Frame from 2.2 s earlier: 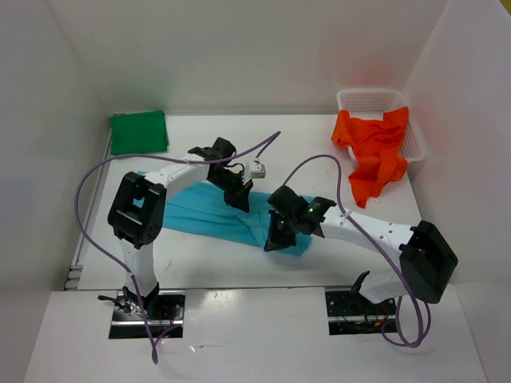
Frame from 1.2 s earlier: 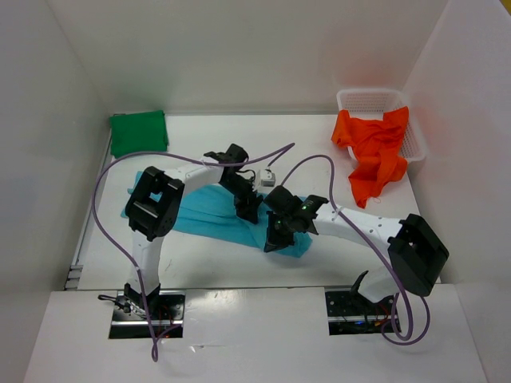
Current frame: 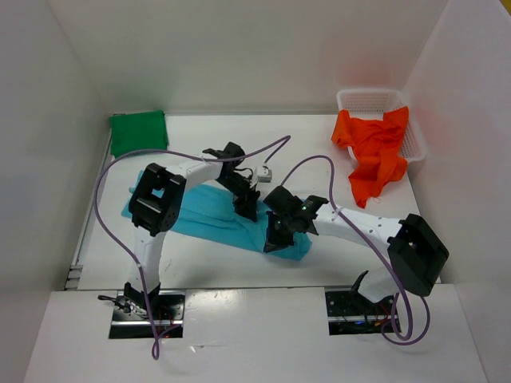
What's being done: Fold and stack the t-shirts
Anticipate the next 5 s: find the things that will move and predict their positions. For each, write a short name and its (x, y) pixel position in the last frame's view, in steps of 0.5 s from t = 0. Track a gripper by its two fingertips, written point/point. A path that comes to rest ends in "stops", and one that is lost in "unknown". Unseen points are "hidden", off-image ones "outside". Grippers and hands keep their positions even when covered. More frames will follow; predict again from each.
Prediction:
robot's left gripper: (257, 208)/(257, 220) (257, 211)/(257, 218) (258, 218)/(256, 229) (259, 214)/(259, 226) (260, 210)/(260, 223) (260, 206)/(261, 219) (259, 205)/(260, 219) (261, 213)/(261, 214) (257, 208)/(257, 209) (252, 196)/(252, 197) (252, 190)/(252, 191)
robot's right gripper: (265, 250)/(265, 250) (266, 251)/(266, 251) (266, 251)/(266, 251) (268, 249)/(268, 249) (272, 242)/(272, 242) (273, 244)/(273, 244) (273, 244)/(273, 244) (273, 244)/(273, 244) (277, 238)/(277, 238) (289, 205)/(289, 205) (291, 200)/(293, 201)

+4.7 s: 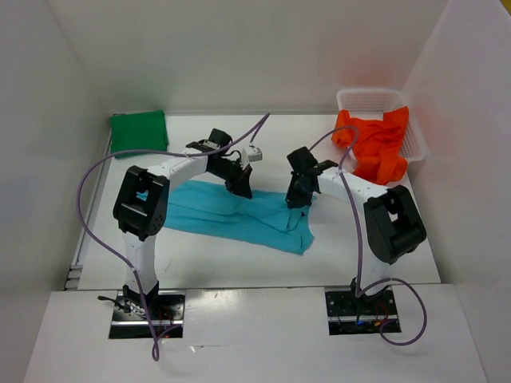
turquoise t-shirt: (219, 211) (219, 211) (219, 211) (218, 209) (215, 201) (212, 192) (210, 184) (213, 179) (225, 182) (230, 185) (229, 185)
robot's left gripper: (252, 196)/(252, 197) (248, 185)/(254, 194) (158, 157)/(175, 165) (131, 169)/(151, 173) (129, 178)/(139, 180) (112, 194)/(128, 197) (121, 193)/(139, 198) (130, 208)/(136, 210) (165, 226)/(167, 230) (168, 234)/(172, 244) (143, 221)/(157, 230)
robot's right gripper: (290, 206)/(290, 206) (285, 197)/(300, 203) (290, 231)/(309, 241) (291, 245)/(309, 256) (297, 232)/(297, 232) (294, 169)/(294, 170) (291, 163)/(306, 165) (292, 153)/(292, 153) (288, 130)/(288, 130) (288, 113)/(309, 118) (249, 207)/(276, 207)

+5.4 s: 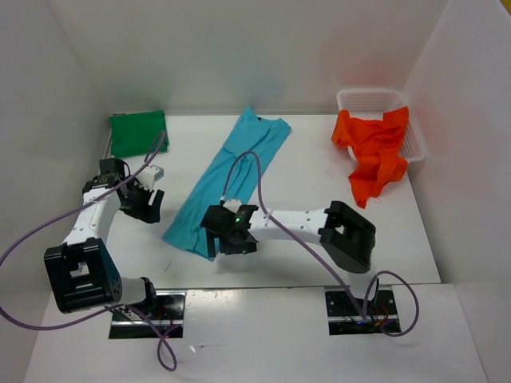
turquoise t-shirt: (228, 185) (229, 186) (231, 186) (232, 187) (243, 190) (252, 193) stops
robot's left gripper: (142, 212)/(159, 219) (140, 208)/(158, 215) (140, 208)/(159, 215) (144, 208)/(162, 216) (192, 184)/(197, 209) (225, 232)/(210, 252) (227, 252)/(211, 266) (223, 264)/(207, 273) (229, 260)/(218, 265) (226, 265)/(224, 266) (224, 266)/(224, 266)
robot's right gripper: (216, 254)/(242, 251) (209, 253)/(228, 251) (213, 254)/(216, 253) (231, 252)/(231, 252) (270, 261)/(270, 261) (265, 260)/(281, 261) (260, 248)/(260, 248) (256, 263)/(256, 263) (257, 260)/(269, 260) (267, 270)/(278, 270) (266, 270)/(280, 270)

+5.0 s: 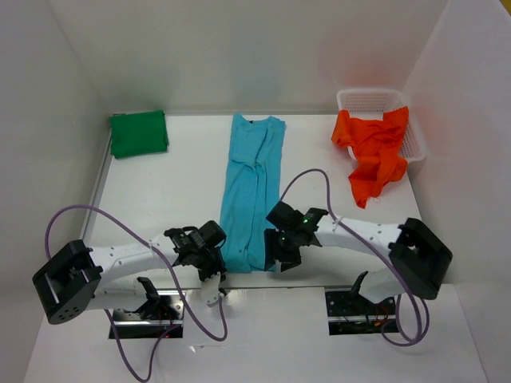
turquoise t-shirt: (252, 193) (252, 193) (252, 191) (253, 175) (254, 165) stops
robot's left gripper: (224, 266)/(224, 266) (224, 266)/(224, 266) (226, 260)/(226, 260) (227, 200)/(227, 200) (234, 170)/(234, 170) (237, 166)/(237, 166) (216, 142)/(216, 161) (227, 200)/(215, 220) (232, 196)/(225, 211) (237, 190)/(230, 206) (231, 203)/(231, 203)
robot's right gripper: (266, 269)/(280, 269) (270, 266)/(281, 267) (272, 267)/(272, 267) (270, 201)/(270, 201) (276, 172)/(276, 172) (277, 170)/(285, 172) (285, 171)/(285, 171) (275, 203)/(287, 206) (274, 206)/(286, 209) (272, 207)/(284, 211) (275, 211)/(275, 211)

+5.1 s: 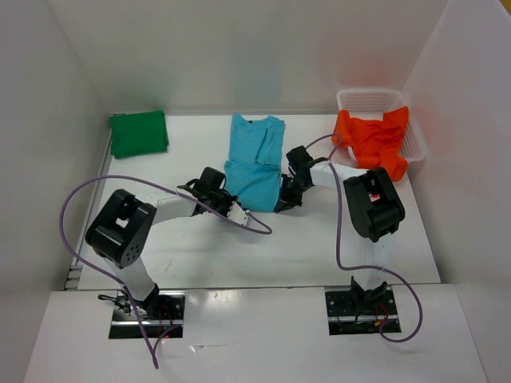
turquoise t-shirt: (254, 164) (261, 187) (270, 220) (274, 223) (275, 219) (274, 214) (277, 211) stops
robot's left gripper: (232, 204)/(232, 204) (235, 222)/(235, 222) (228, 245)/(228, 245) (249, 219)/(249, 219) (252, 199)/(252, 199) (248, 190)/(248, 190) (249, 175)/(252, 191) (234, 156)/(244, 177) (183, 160)/(198, 170) (231, 202)/(243, 208) (251, 209)/(266, 214)
robot's right gripper: (276, 211)/(276, 211) (276, 234)/(276, 234) (284, 262)/(284, 262) (306, 230)/(306, 230) (305, 209)/(305, 209) (301, 193)/(301, 193) (306, 186)/(312, 190) (312, 179)/(315, 181) (303, 184)/(319, 192) (312, 182)/(329, 191) (319, 186)/(336, 197)

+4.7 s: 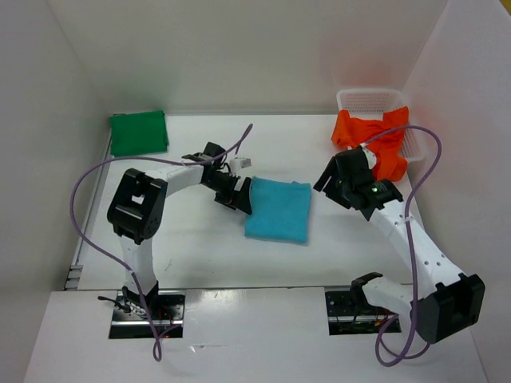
turquoise t-shirt: (278, 211) (277, 210) (276, 209) (218, 177) (186, 152) (166, 136) (140, 129) (140, 133) stops
robot's left gripper: (237, 209)/(251, 213) (255, 206)/(270, 211) (261, 208)/(261, 208) (192, 174)/(192, 174) (172, 146)/(172, 146) (147, 124)/(147, 124) (119, 125)/(119, 125) (95, 125)/(120, 129) (98, 119)/(126, 123) (125, 146)/(149, 148) (124, 147)/(148, 149)
robot's right gripper: (316, 185)/(333, 195) (322, 187)/(339, 198) (325, 186)/(342, 198) (326, 185)/(343, 197) (324, 178)/(341, 190) (326, 181)/(343, 192) (325, 184)/(343, 195) (324, 178)/(348, 193) (361, 175)/(381, 192) (369, 189)/(386, 203) (377, 197)/(377, 197)

